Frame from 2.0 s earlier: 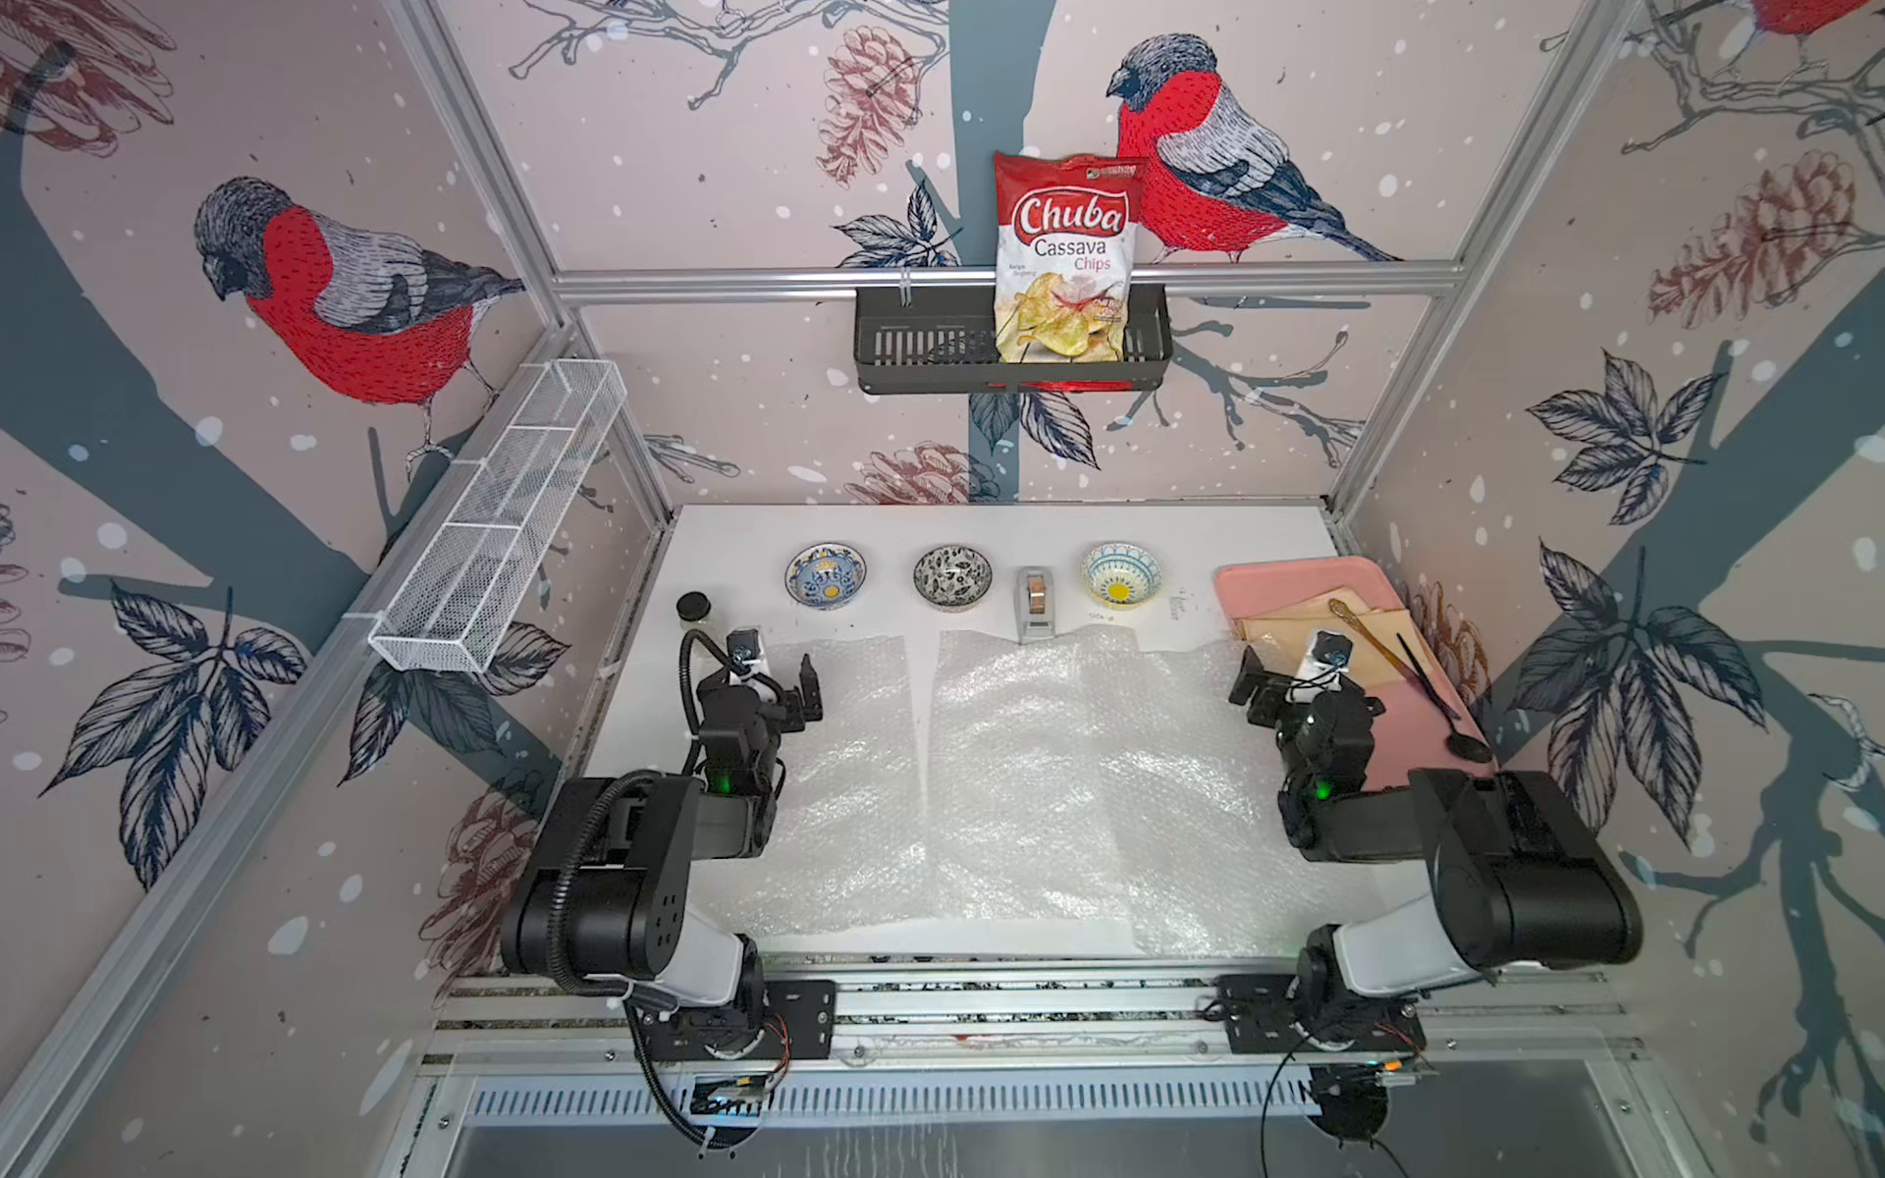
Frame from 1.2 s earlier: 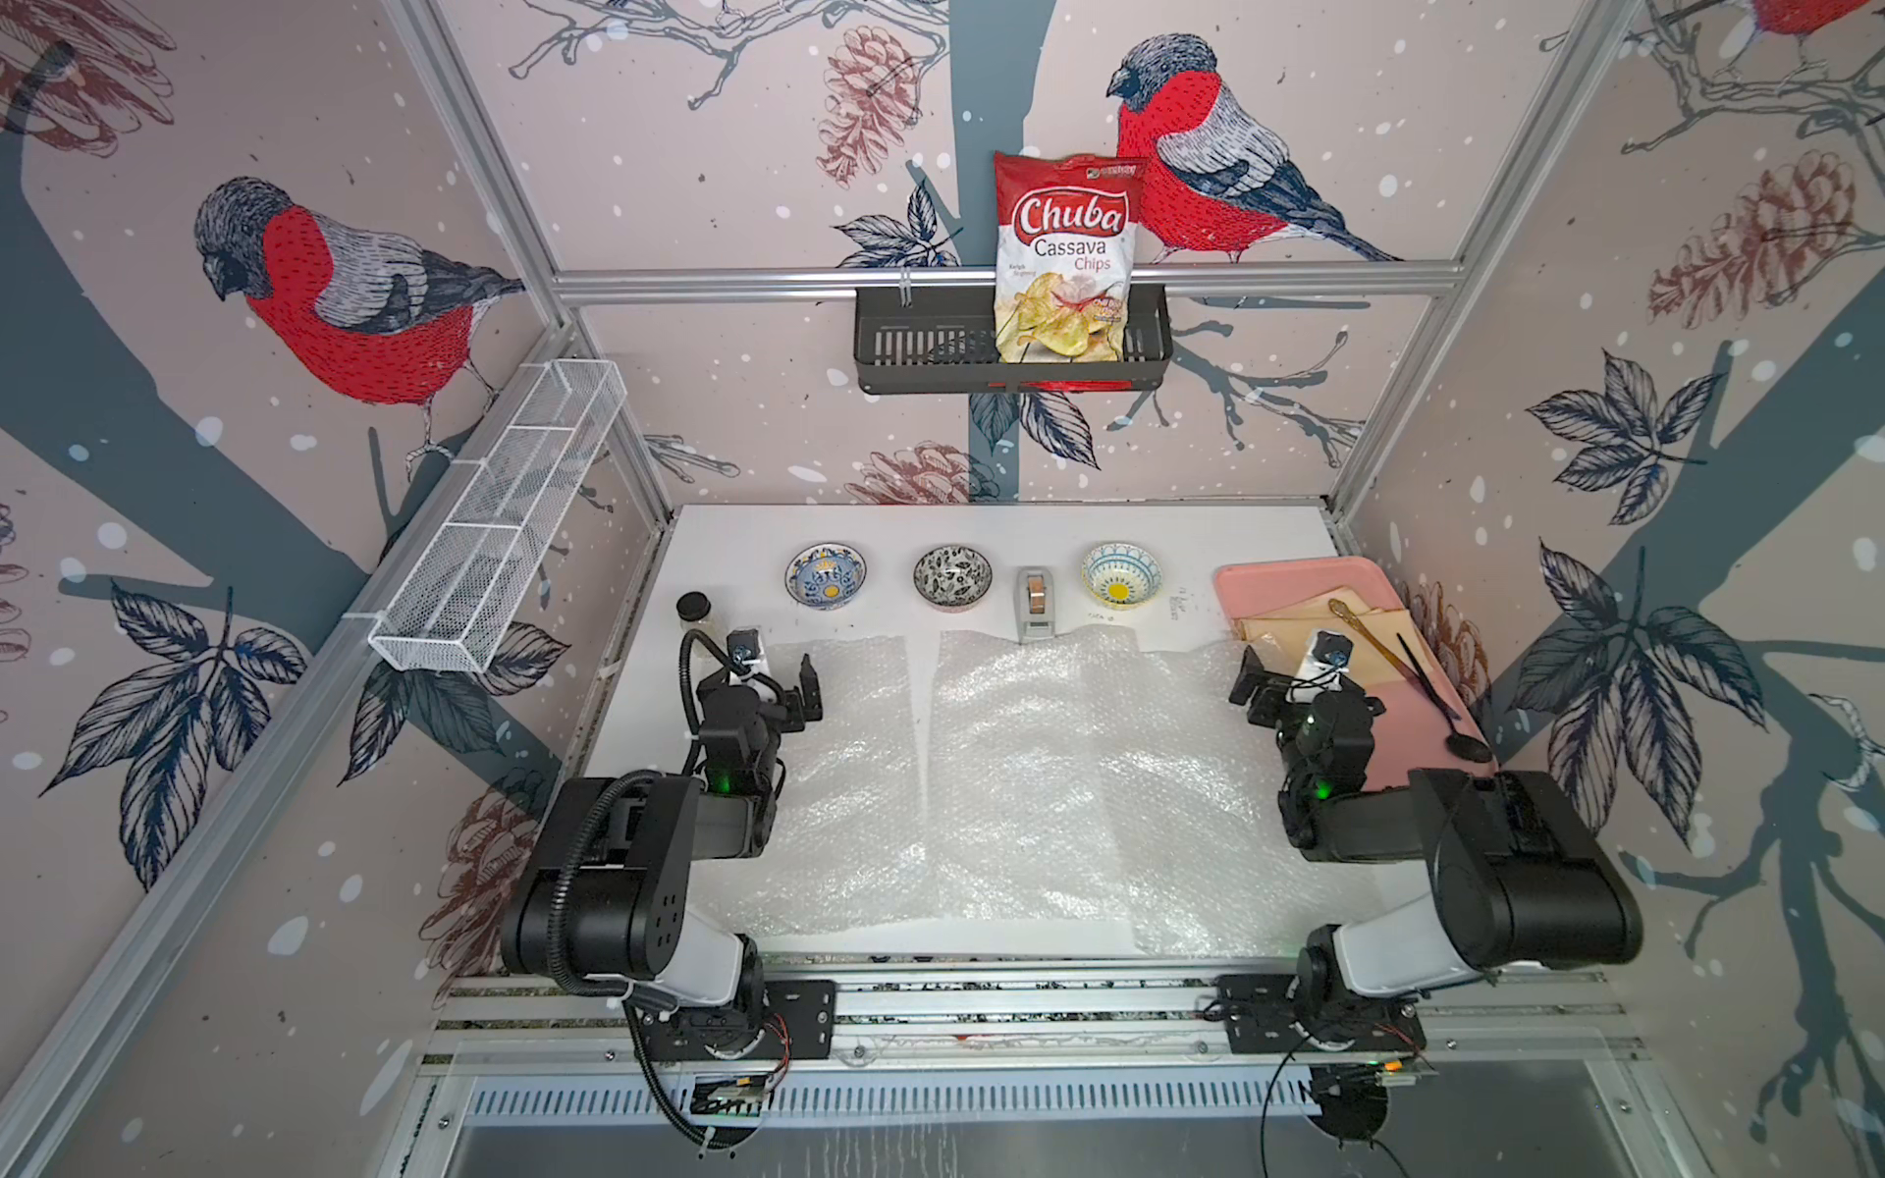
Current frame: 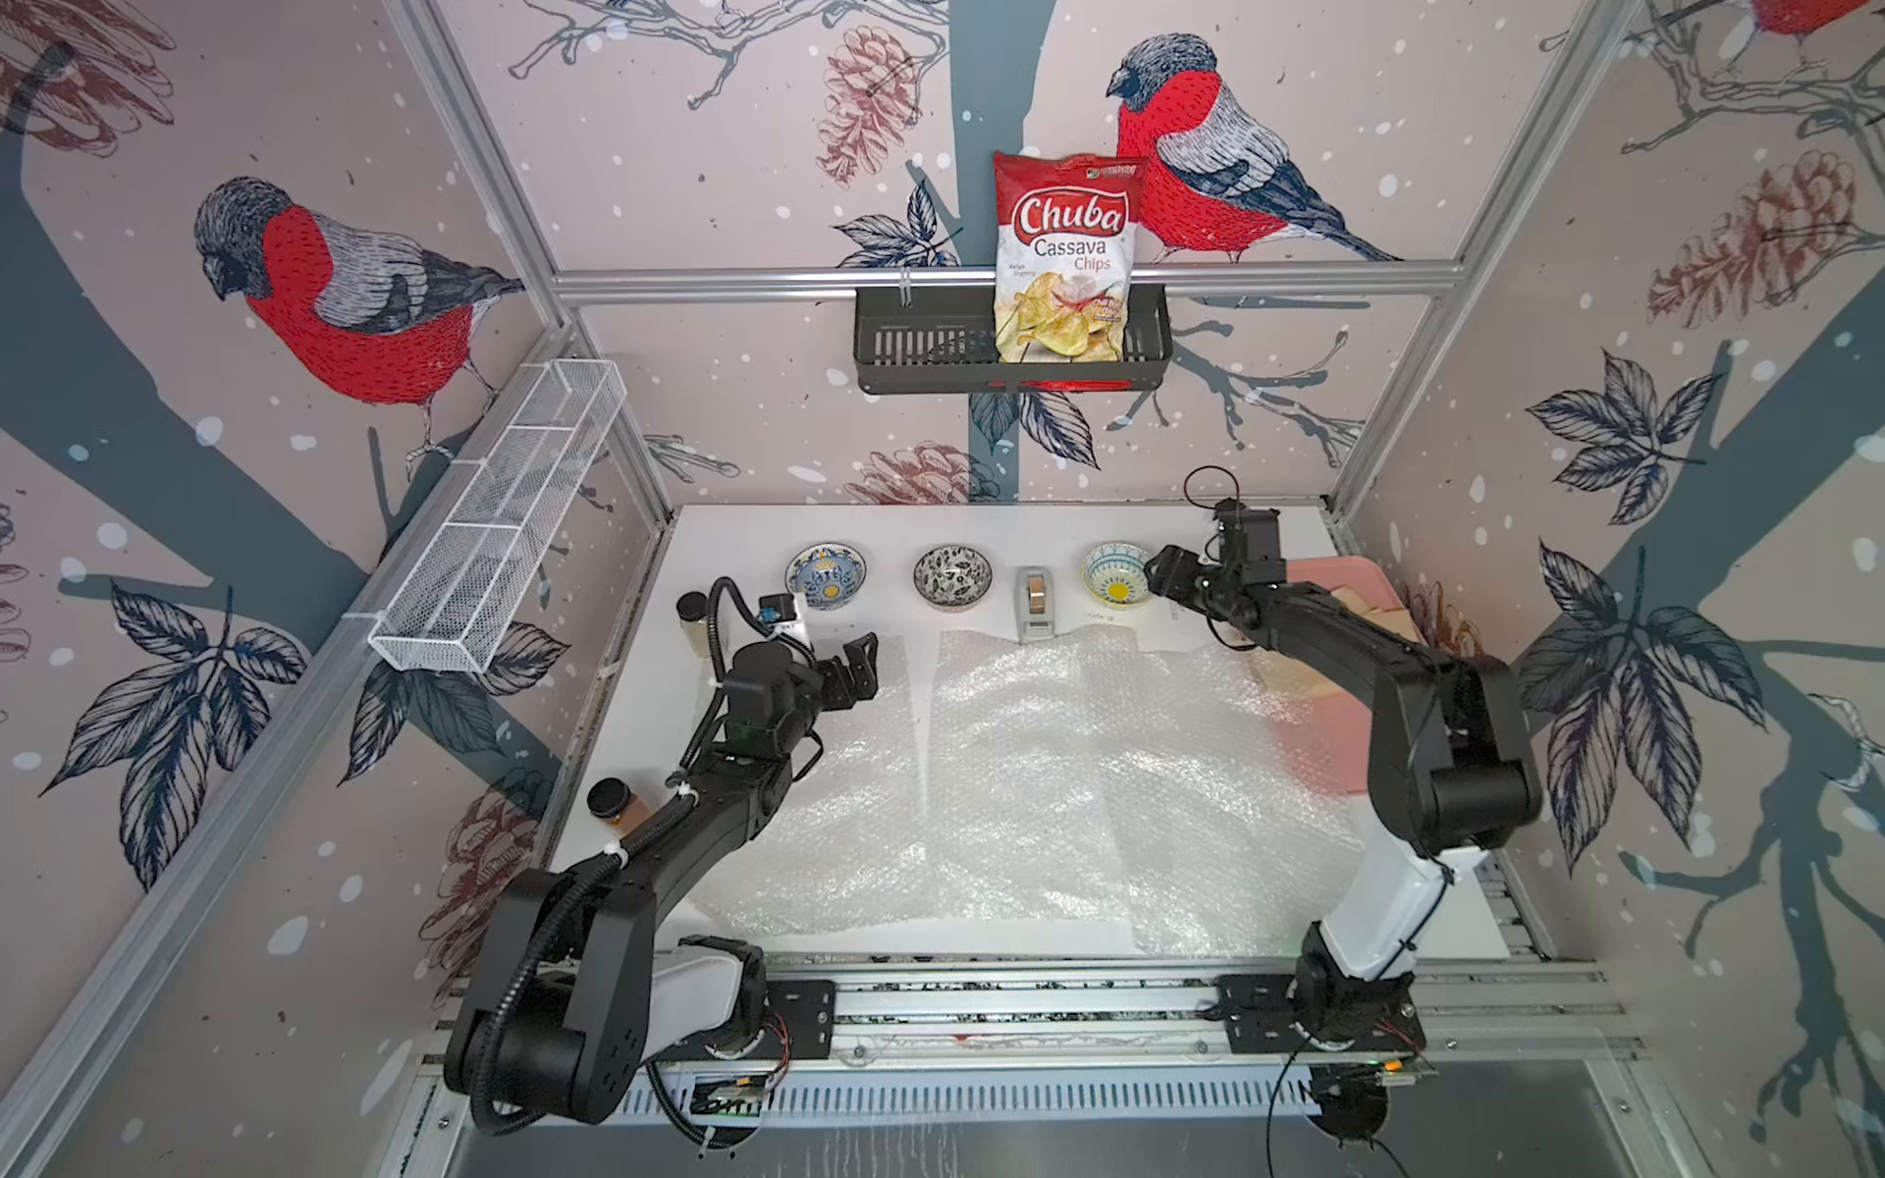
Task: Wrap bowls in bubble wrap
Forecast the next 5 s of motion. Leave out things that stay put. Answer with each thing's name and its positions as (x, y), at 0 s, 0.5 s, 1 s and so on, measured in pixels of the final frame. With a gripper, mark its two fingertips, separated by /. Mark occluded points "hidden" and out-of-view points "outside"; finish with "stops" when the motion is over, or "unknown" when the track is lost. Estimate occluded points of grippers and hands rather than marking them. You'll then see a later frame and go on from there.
yellow and blue patterned bowl: (1116, 574) (1116, 574) (1105, 571) (1051, 651) (1022, 733) stops
bubble wrap sheet: (1228, 792) (1228, 792) (1228, 792) (1228, 792) (1228, 792) (1228, 792) (1228, 792) (1233, 789) (1283, 751) (1303, 731) (1296, 733)
robot's left gripper: (815, 647)/(875, 640) (841, 666)/(898, 663) (844, 669)/(901, 667) (846, 670)/(902, 667) (850, 671)/(905, 669) (850, 673)/(905, 670) (856, 678)/(910, 674) (856, 674)/(910, 671) (856, 676)/(910, 672) (857, 676)/(910, 672) (881, 675)/(933, 676)
robot's right gripper: (1145, 568)/(1182, 583) (1134, 582)/(1151, 590) (1146, 574)/(1149, 576) (1083, 656)/(1085, 656) (1051, 731)/(1055, 731) (1156, 663)/(1185, 672) (1281, 674)/(1319, 697) (1283, 685)/(1287, 687) (1342, 639)/(1342, 640) (1345, 594)/(1379, 613) (1136, 619)/(1168, 625)

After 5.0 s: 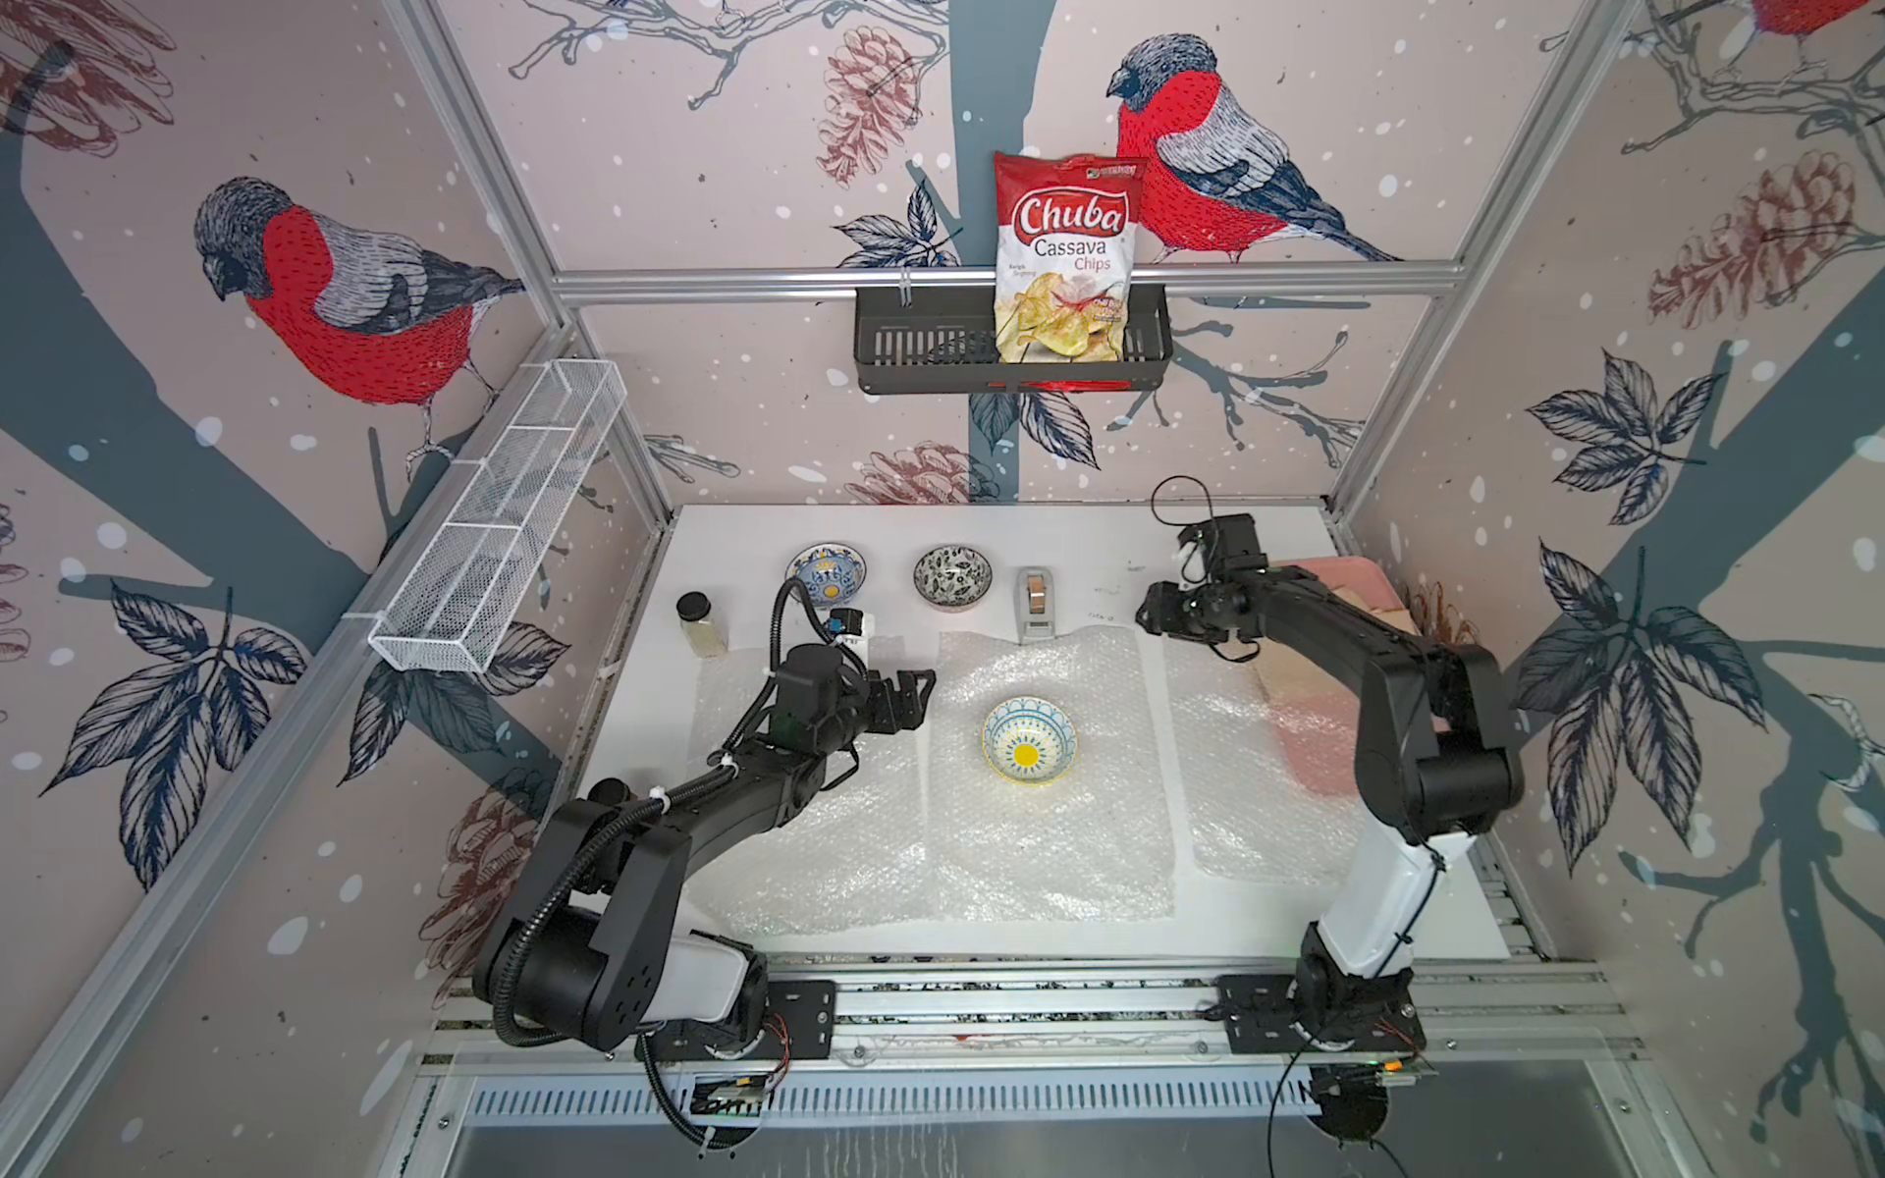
robot's left gripper: (881, 675)/(933, 676) (899, 672)/(952, 679) (917, 721)/(970, 733) (920, 733)/(976, 738) (935, 728)/(993, 731) (942, 730)/(998, 727) (950, 737)/(999, 736) (949, 734)/(998, 734) (939, 716)/(992, 714) (908, 688)/(959, 678) (923, 658)/(973, 646)
robot's right gripper: (1136, 619)/(1168, 625) (1110, 633)/(1135, 636) (1121, 645)/(1122, 646) (1073, 664)/(1074, 664) (1003, 737)/(1003, 737) (998, 756)/(1000, 756) (1010, 736)/(1026, 734) (1047, 707)/(1073, 703) (1037, 728)/(1062, 719) (1058, 714)/(1062, 713) (1072, 712)/(1075, 711)

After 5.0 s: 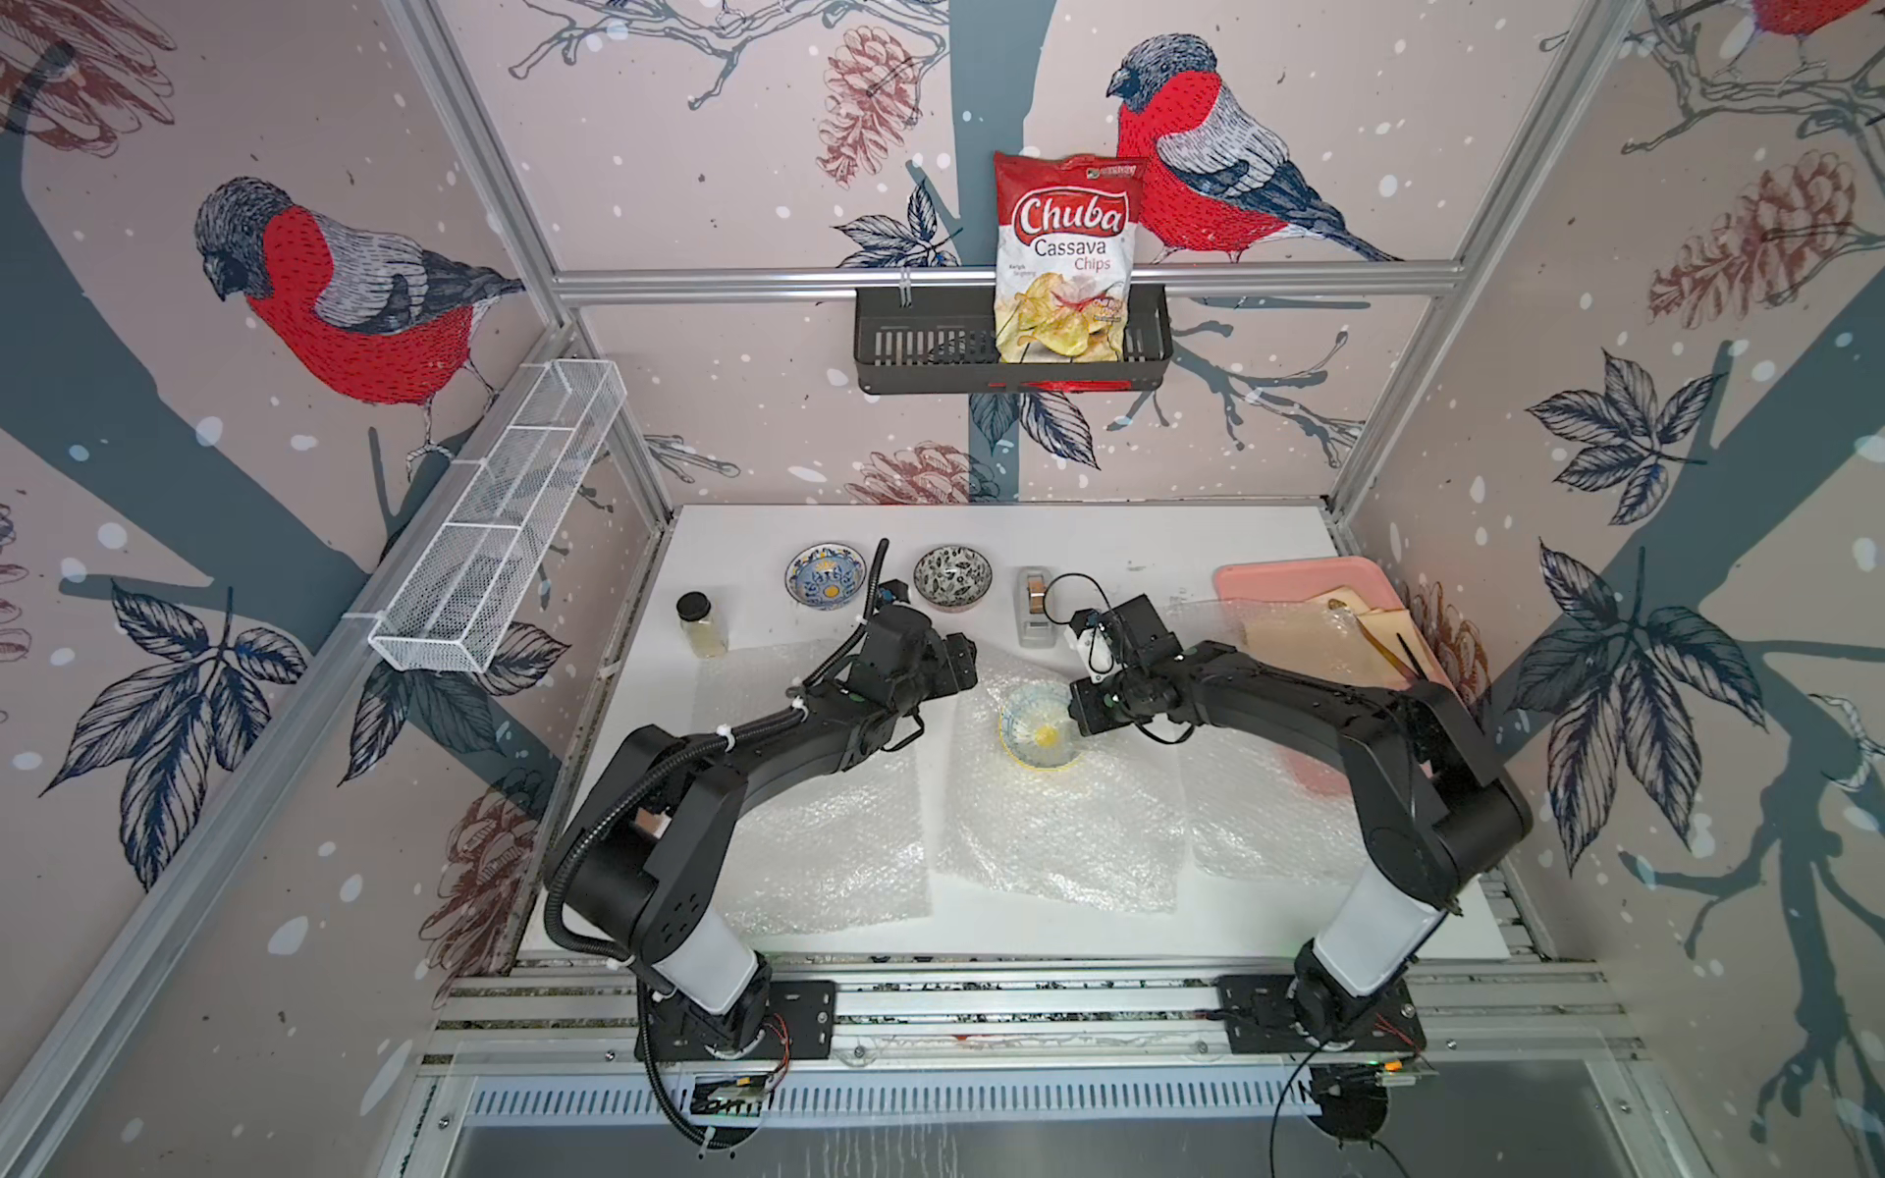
yellow and blue patterned bowl: (1040, 724) (1049, 727) (1048, 722) (1045, 713) (1043, 717) (1041, 720) (1040, 719) (1047, 712) stops
robot's left gripper: (923, 659)/(973, 646) (958, 635)/(976, 630) (965, 629)/(967, 629) (1042, 701)/(1043, 701) (1059, 733)/(1060, 733) (1055, 730)/(1056, 730) (1052, 730)/(1054, 730) (1032, 717)/(1047, 715) (957, 715)/(981, 709) (935, 753)/(965, 747) (986, 736)/(987, 735)
robot's right gripper: (1072, 712)/(1075, 711) (1077, 713)/(1081, 712) (1083, 707)/(1087, 706) (1073, 704)/(1076, 704) (1074, 707)/(1078, 706) (1069, 695)/(1096, 694) (1034, 698)/(1062, 696) (1062, 706)/(1069, 705) (1085, 700)/(1092, 699) stops

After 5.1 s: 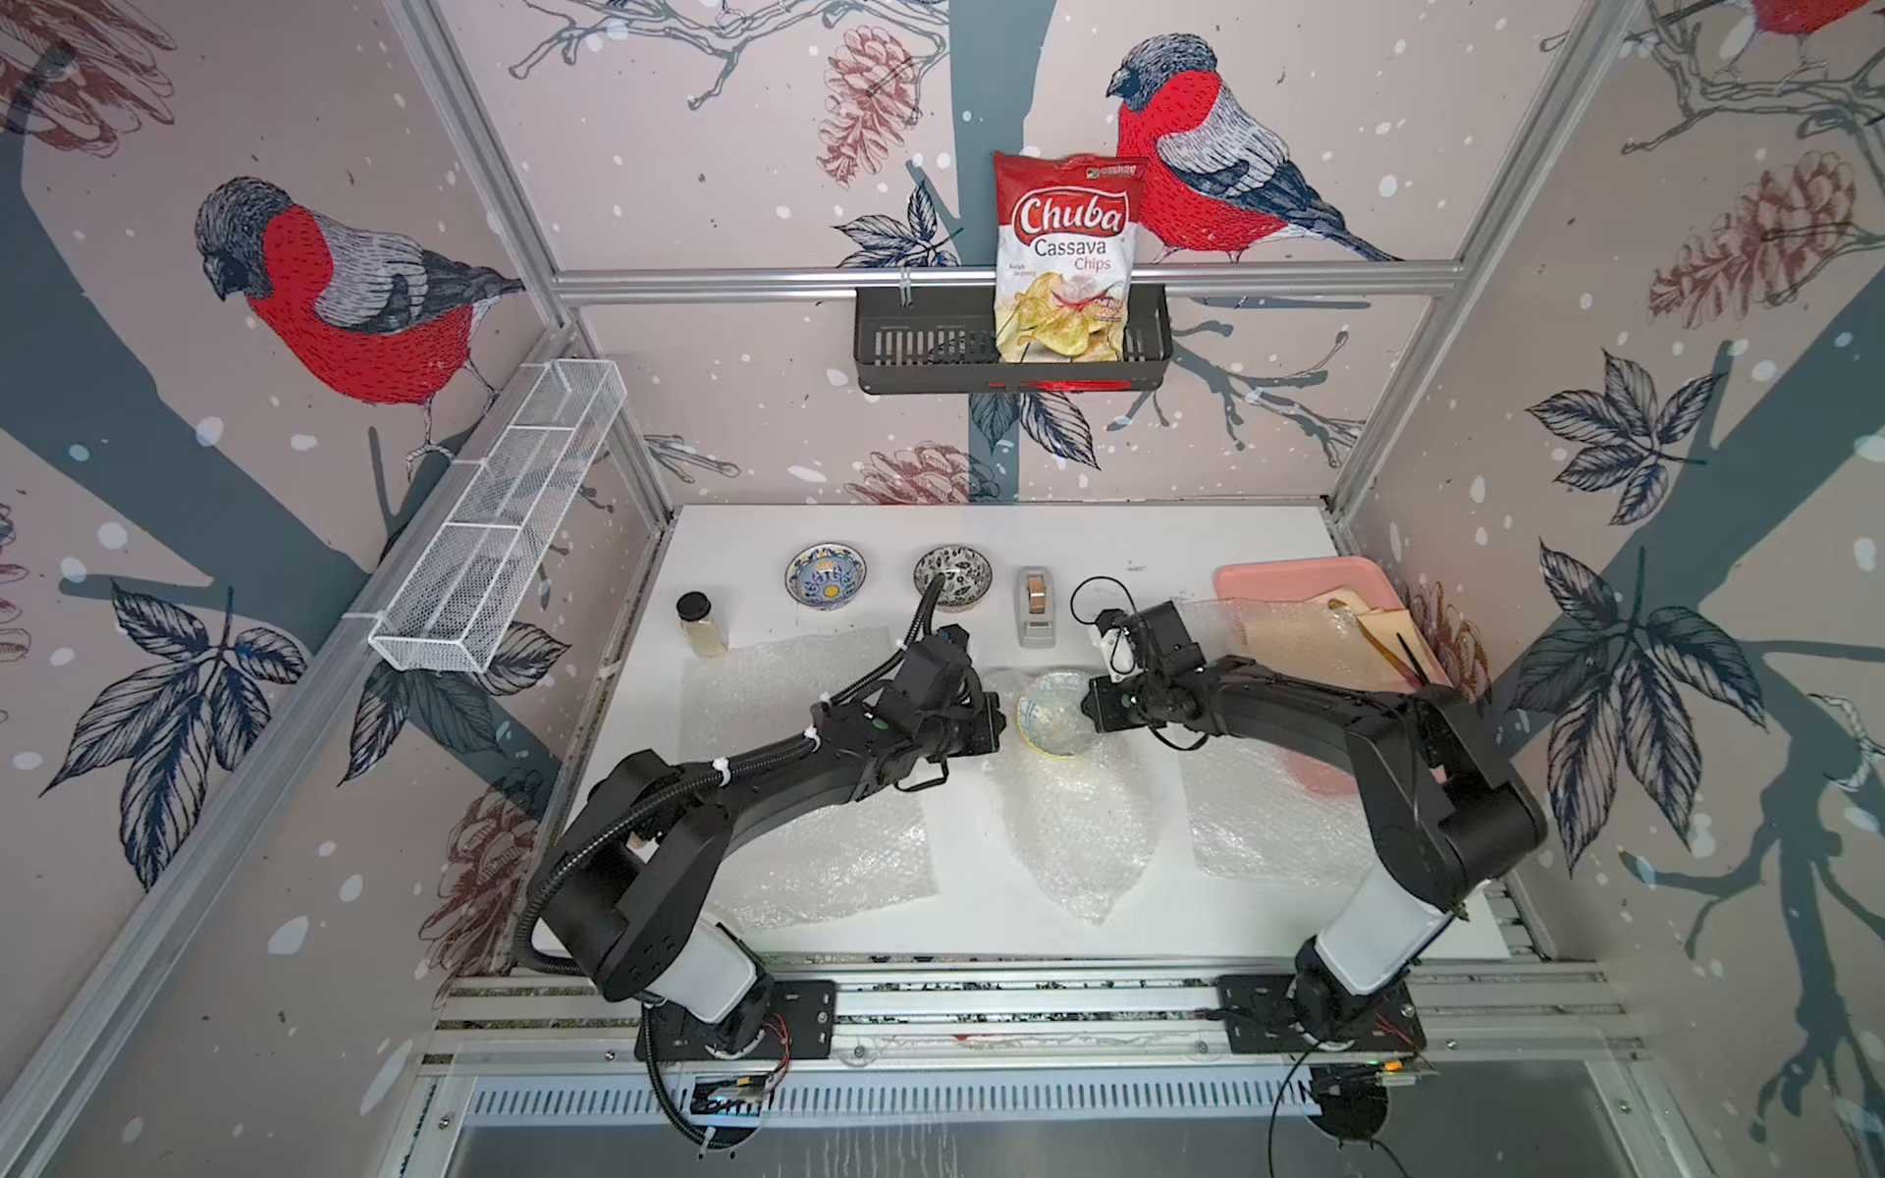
robot's left gripper: (1003, 720)/(1005, 720) (1038, 701)/(1039, 701) (1035, 726)/(1036, 726) (1035, 725)/(1037, 725) (1028, 717)/(1038, 716) (1001, 694)/(1034, 691) (966, 738)/(1006, 733) (995, 733)/(1024, 729) (975, 728)/(1004, 722) stops
robot's right gripper: (1083, 707)/(1090, 707) (1058, 718)/(1065, 716) (1047, 731)/(1055, 728) (1044, 713)/(1074, 705) (1030, 739)/(1064, 728) (1043, 737)/(1061, 732) (1046, 733)/(1056, 730) (1041, 732)/(1058, 727) (1059, 716)/(1095, 710) (1077, 829)/(1112, 823) (1088, 825)/(1092, 825)

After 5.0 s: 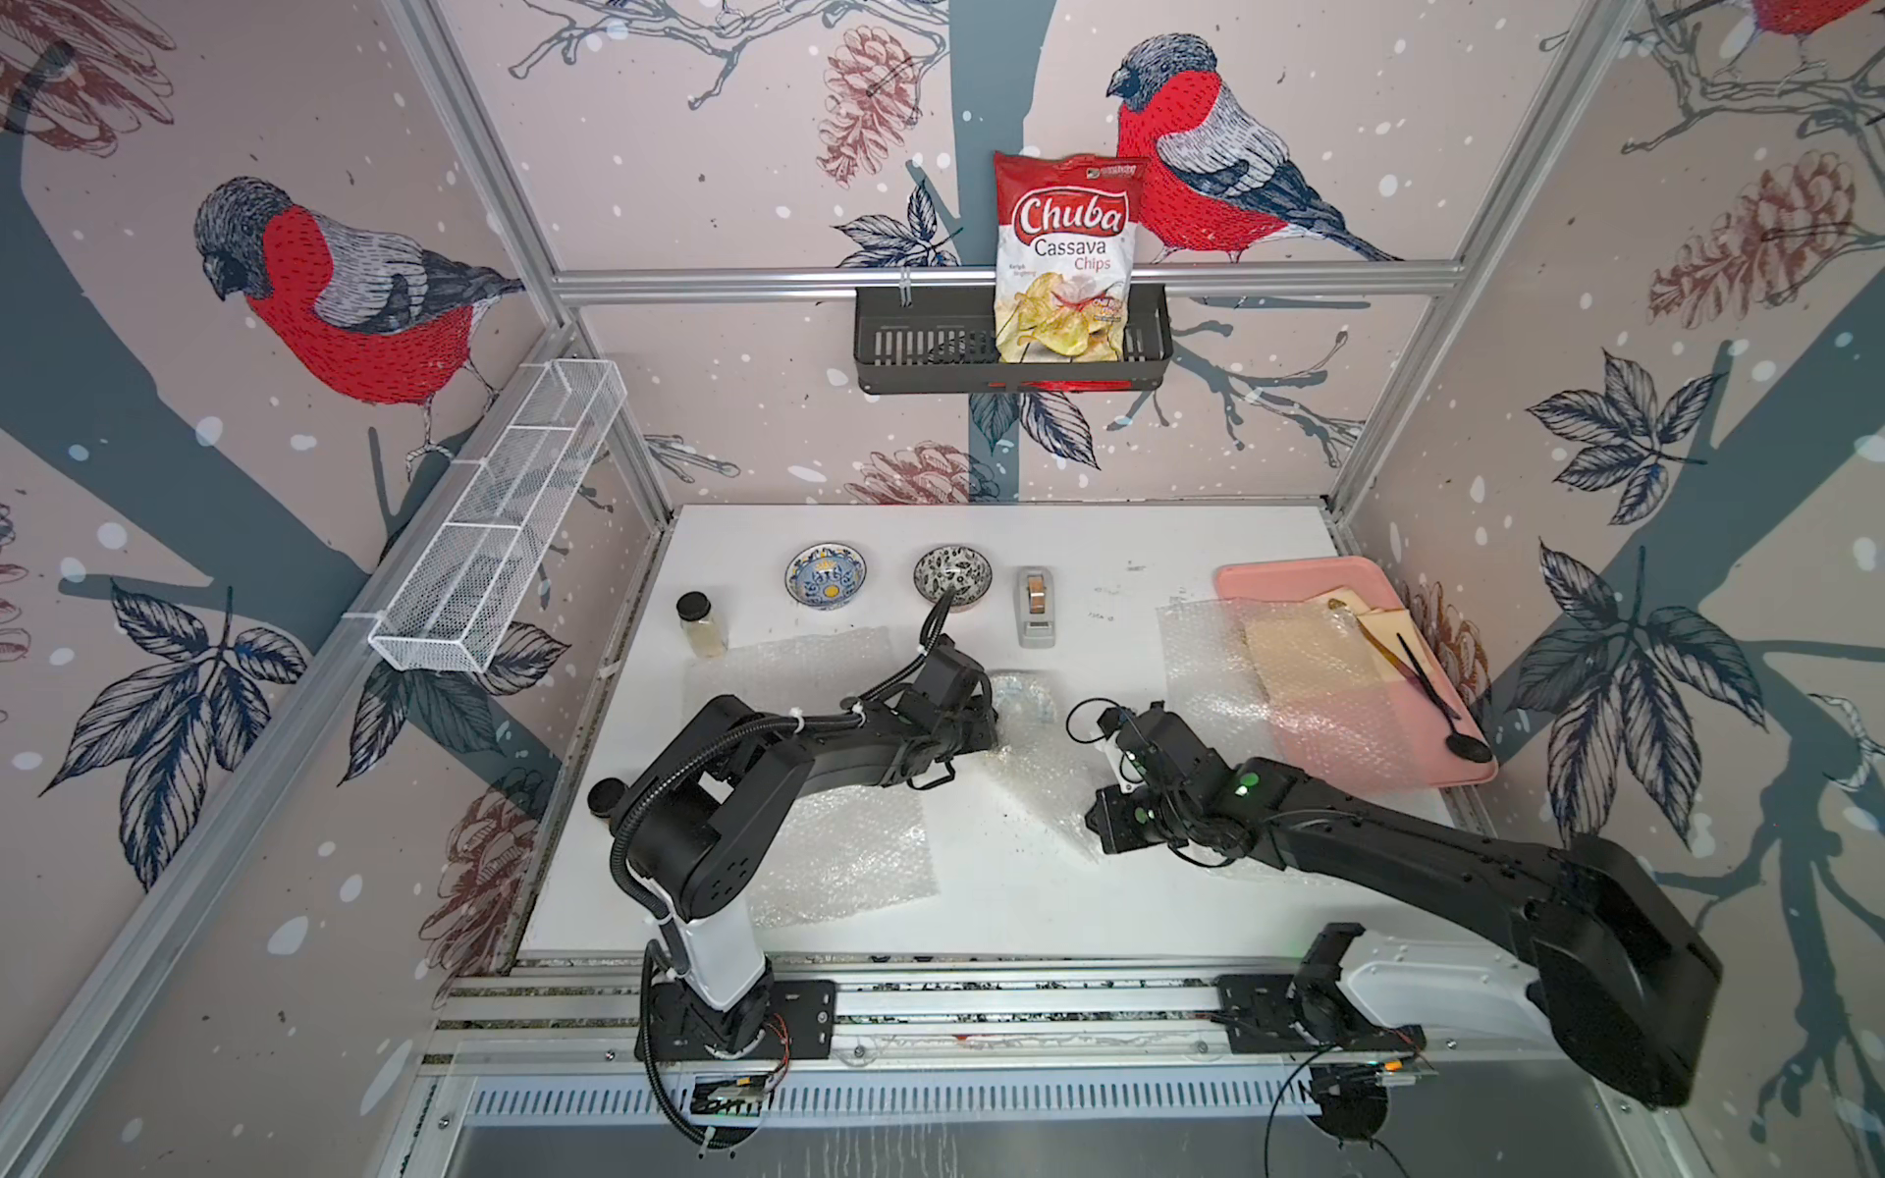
bubble wrap sheet: (1049, 754) (1049, 727) (1043, 721) stops
robot's right gripper: (1087, 820)/(1091, 819) (1074, 717)/(1075, 717) (1043, 686)/(1043, 686) (1028, 720)/(1028, 720) (1021, 722)/(1021, 722) (1018, 722)/(1018, 722) (1017, 724)/(1017, 724) (1032, 720)/(1051, 716) (1038, 677)/(1076, 671) (1044, 703)/(1067, 700) (1048, 722)/(1057, 722)

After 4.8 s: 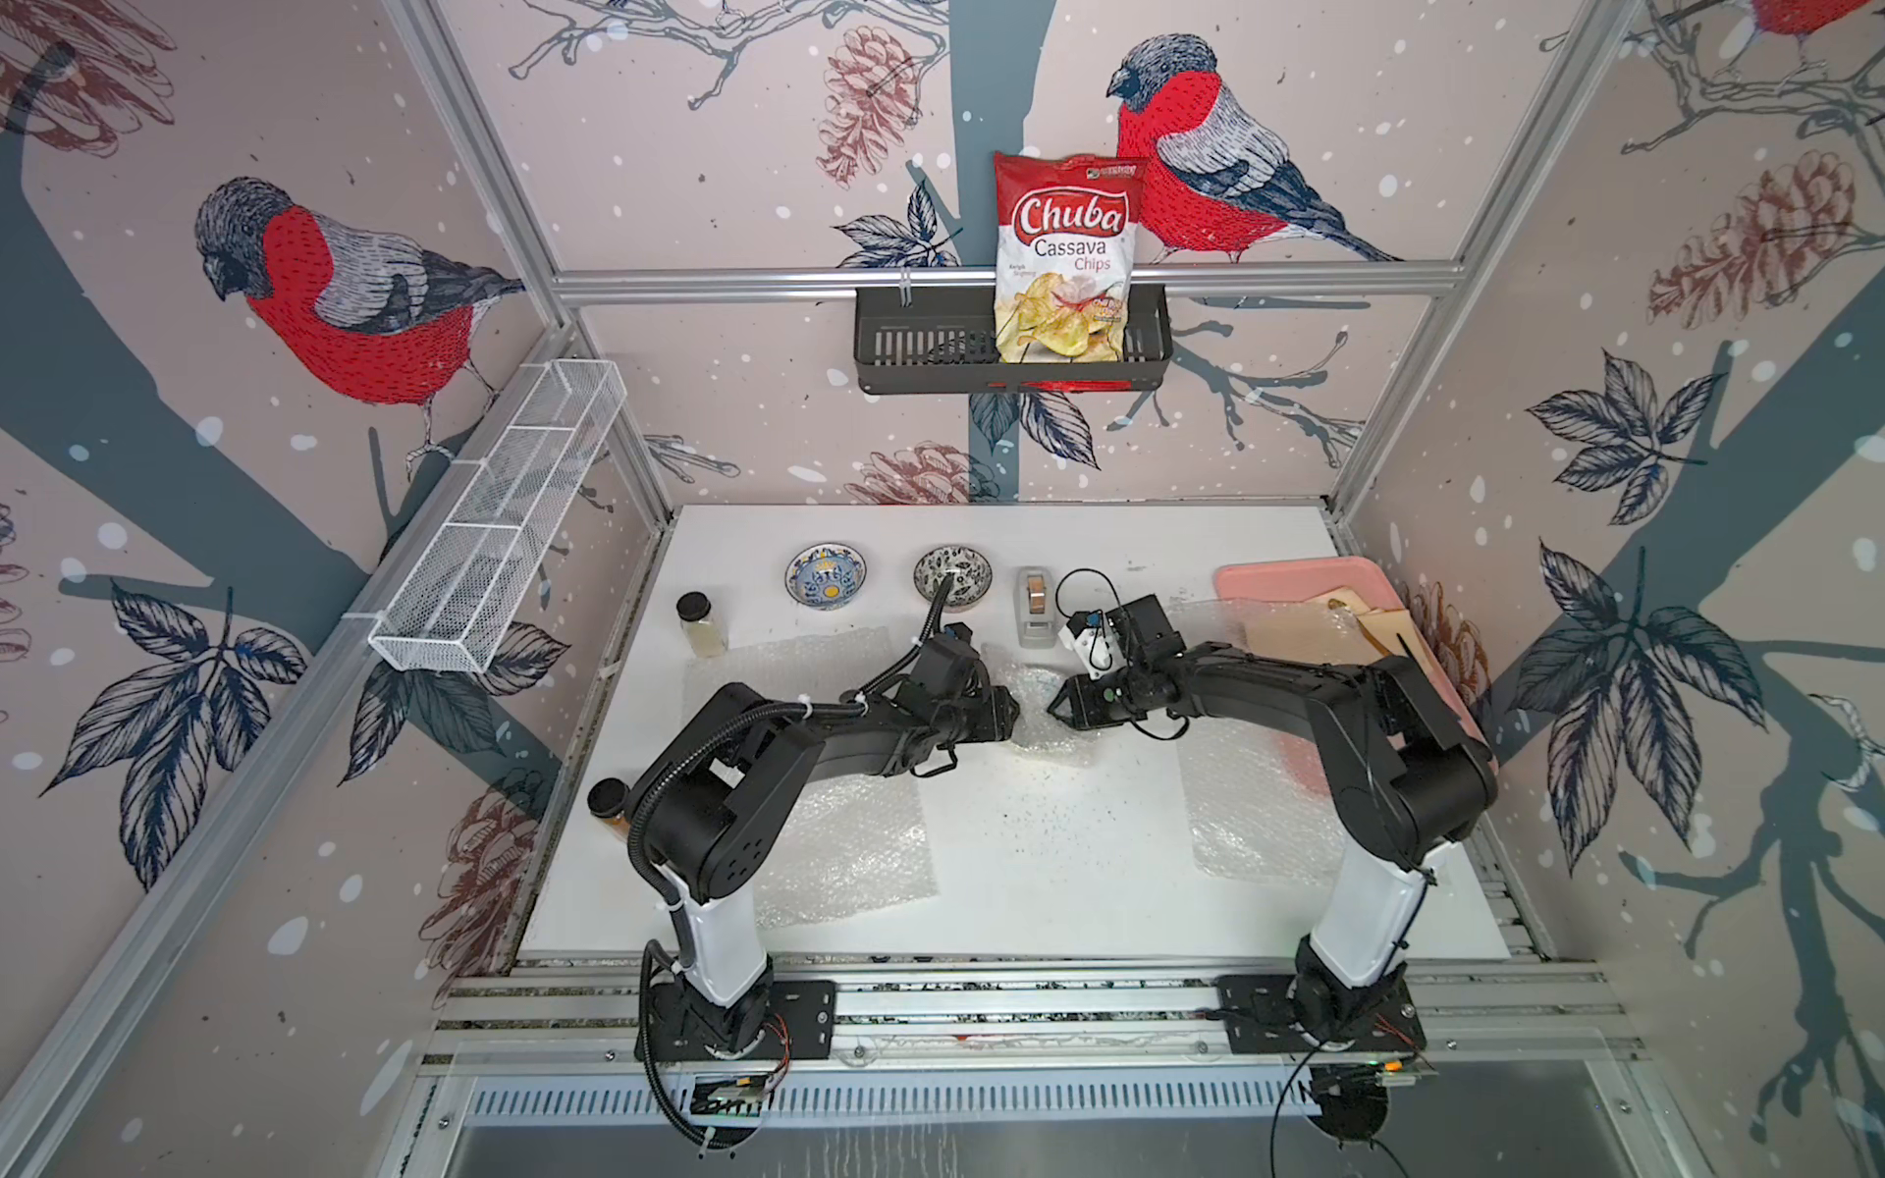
yellow and blue patterned bowl: (1040, 713) (1028, 724) (1025, 730) (1019, 742) (1009, 742) (1017, 740) (1017, 739) (1019, 734) stops
bubble wrap sheet: (1043, 713) (1028, 724) (1025, 730) (1019, 742) (1009, 745) (1017, 743) (1017, 742) (1019, 737) (1019, 731) stops
robot's left gripper: (977, 712)/(1014, 709) (963, 699)/(1007, 695) (942, 708)/(992, 698) (959, 738)/(1005, 727) (961, 736)/(988, 728) (976, 722)/(1007, 718) (977, 721)/(1012, 718) (970, 711)/(1014, 707) (947, 737)/(994, 730) (965, 734)/(1005, 727) (970, 722)/(1010, 717)
robot's right gripper: (1048, 716)/(1061, 715) (1041, 727)/(1049, 730) (1035, 732)/(1039, 735) (1027, 745)/(1031, 748) (1019, 740)/(1037, 752) (1056, 703)/(1087, 719) (1028, 705)/(1037, 704) (1008, 729)/(1017, 729) (995, 723)/(1004, 723) (1002, 718)/(1014, 720) (1026, 666)/(1045, 672)

